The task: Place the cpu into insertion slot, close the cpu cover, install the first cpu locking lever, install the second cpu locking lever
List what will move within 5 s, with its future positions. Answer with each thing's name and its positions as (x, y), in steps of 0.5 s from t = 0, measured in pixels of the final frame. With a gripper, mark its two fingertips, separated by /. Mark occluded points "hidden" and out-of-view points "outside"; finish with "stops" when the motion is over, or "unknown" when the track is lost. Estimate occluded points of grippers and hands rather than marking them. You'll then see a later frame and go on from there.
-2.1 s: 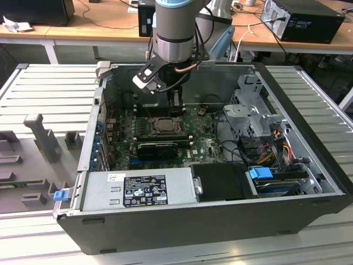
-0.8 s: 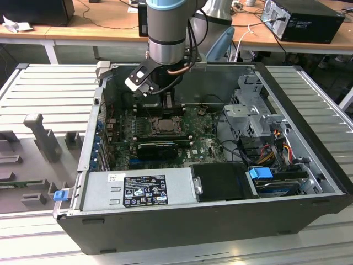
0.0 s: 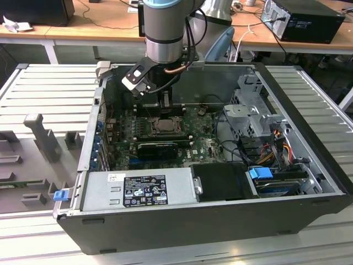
gripper: (164, 118)/(164, 118) (164, 118)/(164, 118) (164, 116)/(164, 116) (164, 115)/(164, 115) (164, 114)/(164, 114) (164, 112)/(164, 111) (165, 107)/(165, 107) (165, 104)/(165, 104) (165, 101)/(165, 101) (165, 94)/(165, 94) (165, 92)/(165, 92)

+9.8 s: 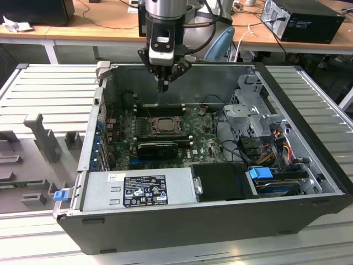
gripper: (163, 92)/(163, 92) (163, 92)/(162, 92) (162, 93)/(162, 93) (162, 95)/(162, 95) (162, 97)/(162, 96) (162, 98)/(162, 98) (162, 98)/(161, 98) (162, 99)/(161, 99) (161, 100)/(161, 100) stops

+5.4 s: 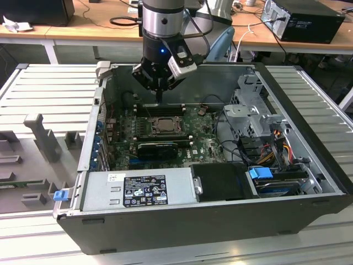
gripper: (159, 102)/(159, 102) (158, 103)/(157, 103) (156, 104)/(156, 104) (156, 104)/(155, 104) (155, 105)/(154, 105) (154, 105)/(153, 105) (152, 106)/(151, 106) stops

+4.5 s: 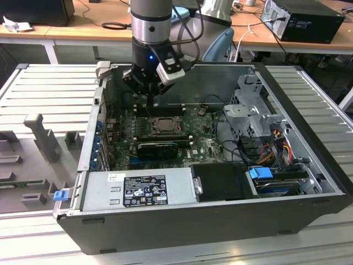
gripper: (150, 107)/(150, 107) (150, 107)/(150, 107) (149, 108)/(149, 108) (149, 108)/(149, 108) (147, 109)/(147, 109) (146, 109)/(146, 109) (145, 110)/(145, 110) (144, 110)/(144, 110) stops

